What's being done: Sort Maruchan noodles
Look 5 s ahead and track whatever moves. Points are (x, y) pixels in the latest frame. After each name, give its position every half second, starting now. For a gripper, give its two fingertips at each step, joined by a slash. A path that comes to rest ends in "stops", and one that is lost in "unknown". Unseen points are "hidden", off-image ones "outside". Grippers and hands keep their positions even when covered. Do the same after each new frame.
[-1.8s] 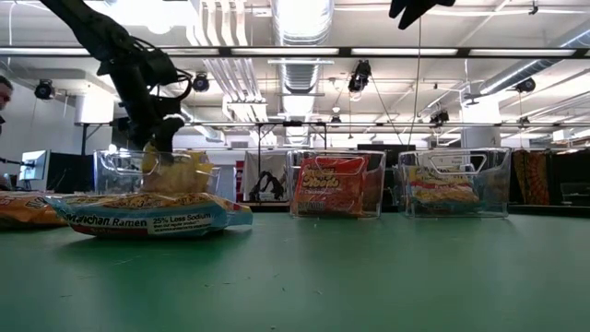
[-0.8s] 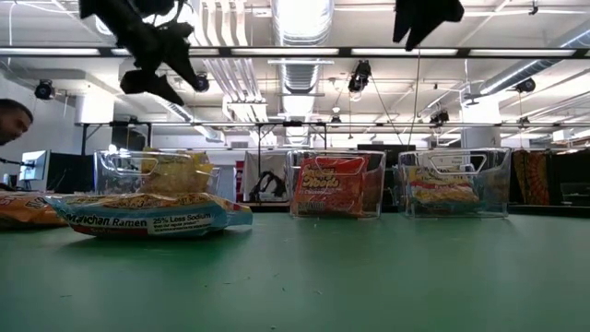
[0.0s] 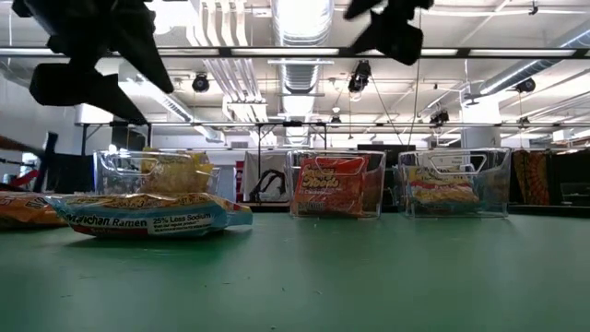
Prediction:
blue and yellow ramen packet: (148, 215) (171, 216) (195, 217) (301, 217) (331, 216) (338, 216) stops
robot's left gripper: (145, 123)/(170, 93) (126, 174)/(152, 156) (141, 203)/(173, 193) (258, 207)/(309, 195) (282, 152)/(328, 135) (221, 166)/(261, 156) (235, 175)/(258, 166) (188, 181)/(193, 176) (233, 163)/(249, 131) (258, 167)/(279, 124) (246, 184)/(275, 145)
robot's right gripper: (349, 47)/(353, 75) (360, 54)/(372, 89) (425, 93)/(427, 123) (462, 133)/(452, 148) (412, 147)/(415, 151) (380, 178)/(391, 195) (372, 176)/(386, 195) (351, 202)/(366, 225) (350, 177)/(365, 201) (363, 198)/(380, 222) (363, 201)/(377, 223)

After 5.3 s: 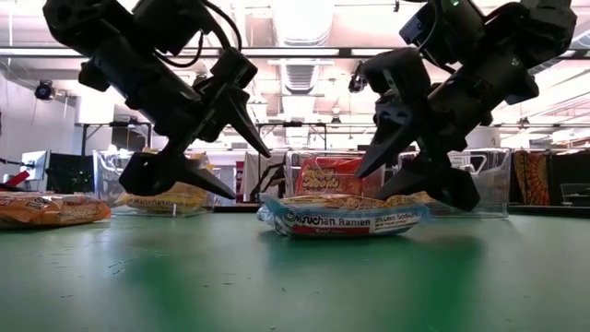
blue and yellow ramen packet: (342, 216) (336, 215) (336, 213) (336, 213) (336, 210) (334, 207) (338, 205) (342, 202) (346, 197) (360, 175) (388, 140)
robot's left gripper: (235, 196)/(266, 158) (251, 217)/(287, 177) (251, 231)/(289, 191) (269, 237)/(303, 197) (286, 222)/(314, 183) (292, 214)/(317, 177) (292, 214)/(317, 178) (299, 205)/(312, 186) (309, 193)/(320, 175) (341, 152)/(347, 132) (360, 133)/(365, 114)
robot's right gripper: (356, 201)/(370, 222) (352, 207)/(367, 228) (353, 208)/(367, 228) (350, 206)/(365, 227) (351, 206)/(365, 227) (344, 196)/(357, 218) (341, 178)/(352, 200) (340, 170)/(350, 192) (358, 131)/(364, 157) (393, 103)/(396, 138) (399, 96)/(395, 139)

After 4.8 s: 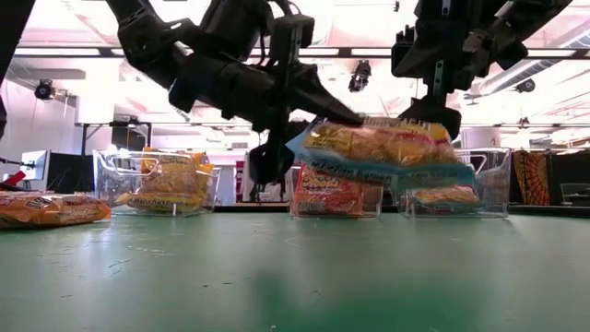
blue and yellow ramen packet: (380, 152) (400, 121) (407, 113) (408, 111) (419, 114) (433, 119) (425, 124) (413, 111) (411, 107) (424, 115) (433, 123)
clear plastic bin: (336, 184) (336, 184) (336, 184) (336, 184) (336, 184) (336, 184) (336, 184) (327, 184) (322, 184) stops
clear plastic bin: (454, 184) (454, 184) (454, 184) (454, 184) (454, 184) (454, 184) (454, 184) (443, 174) (440, 171) (450, 180) (454, 184)
robot's left gripper: (352, 144)/(358, 125) (368, 120)/(373, 102) (376, 106)/(381, 89) (377, 105)/(383, 85) (376, 107)/(386, 75) (376, 102)/(385, 68) (381, 82)/(388, 46) (379, 85)/(387, 51) stops
robot's right gripper: (395, 98)/(395, 141) (400, 96)/(395, 139) (401, 101)/(396, 138) (404, 110)/(401, 132) (409, 114)/(407, 131) (423, 123)/(421, 137) (423, 128)/(422, 138) (411, 132)/(412, 137) (418, 131)/(418, 135) (433, 130)/(432, 137) (435, 126)/(435, 128)

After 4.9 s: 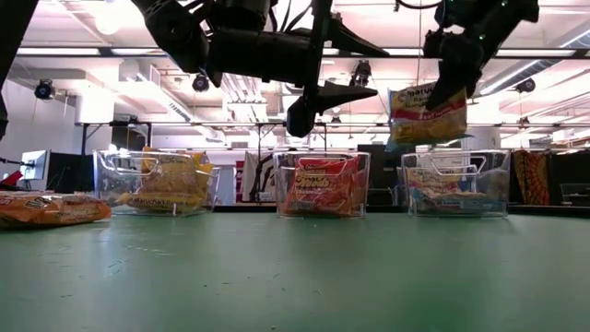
blue and yellow ramen packet: (428, 116) (453, 150) (455, 177) (455, 181) (454, 184) stops
orange and red noodle packet: (39, 210) (39, 210) (39, 210) (39, 210) (39, 210) (39, 210) (39, 210) (39, 210) (39, 211) (58, 211) (91, 211)
robot's left gripper: (377, 88)/(386, 55) (380, 102)/(390, 69) (387, 104)/(397, 69) (395, 90)/(405, 53) (384, 121)/(399, 82) (326, 147)/(352, 112) (173, 124)/(192, 120) (49, 143)/(82, 145) (4, 186)/(49, 188) (6, 201)/(49, 202) (109, 177)/(121, 168)
robot's right gripper: (427, 121)/(428, 124) (451, 154)/(451, 154) (446, 175)/(448, 179) (432, 150)/(437, 151) (400, 77)/(401, 95) (394, 62)/(391, 82) (388, 75)/(388, 95) (385, 86)/(386, 105) (380, 105)/(382, 123) (379, 113)/(381, 130) (380, 112)/(381, 129)

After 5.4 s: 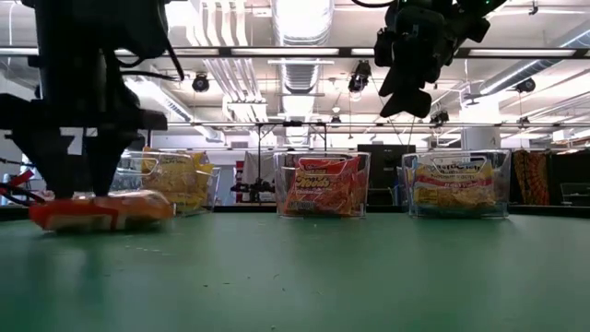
orange and red noodle packet: (102, 211) (144, 213) (170, 212) (176, 212) (183, 212) (192, 212) (202, 211) (217, 211) (254, 211) (277, 211) (280, 206)
robot's left gripper: (61, 197)/(97, 199) (117, 203)/(136, 204) (176, 162)/(190, 160) (164, 177)/(200, 167) (160, 211)/(194, 208) (197, 187)/(196, 196) (218, 162)/(249, 153) (197, 208)/(231, 204) (259, 198)/(284, 192) (249, 175)/(286, 155) (206, 216)/(242, 197)
robot's right gripper: (381, 112)/(382, 129) (380, 112)/(381, 129) (380, 112)/(381, 129) (379, 112)/(381, 129) (381, 112)/(382, 130) (380, 112)/(382, 130) (378, 120)/(381, 134) (378, 120)/(381, 134) (377, 119)/(382, 134) (377, 109)/(382, 128) (362, 90)/(365, 111)

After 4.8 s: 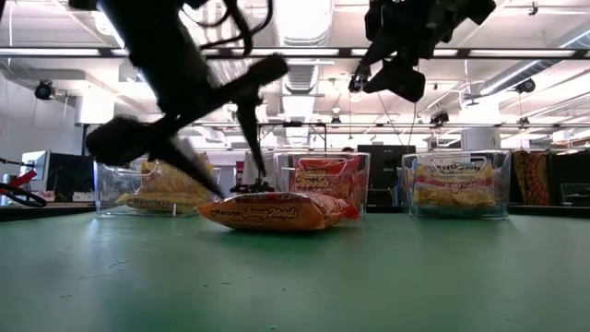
orange and red noodle packet: (277, 211) (284, 199) (286, 199) (289, 201) (297, 204) (308, 208) (318, 211) (322, 211) (322, 209) (316, 198) (316, 198)
robot's left gripper: (226, 194)/(262, 174) (192, 231)/(228, 212) (186, 237)/(222, 220) (184, 239)/(220, 223) (183, 241)/(219, 225) (237, 202)/(269, 181) (250, 187)/(282, 165) (249, 219)/(281, 200) (242, 242)/(276, 224) (230, 250)/(266, 234) (232, 249)/(267, 234)
robot's right gripper: (363, 84)/(366, 107) (359, 103)/(365, 125) (365, 144)/(376, 164) (343, 174)/(354, 199) (329, 183)/(341, 209) (329, 183)/(341, 209) (333, 188)/(344, 213) (337, 194)/(349, 217) (340, 184)/(355, 213) (349, 176)/(363, 208) (338, 183)/(352, 215)

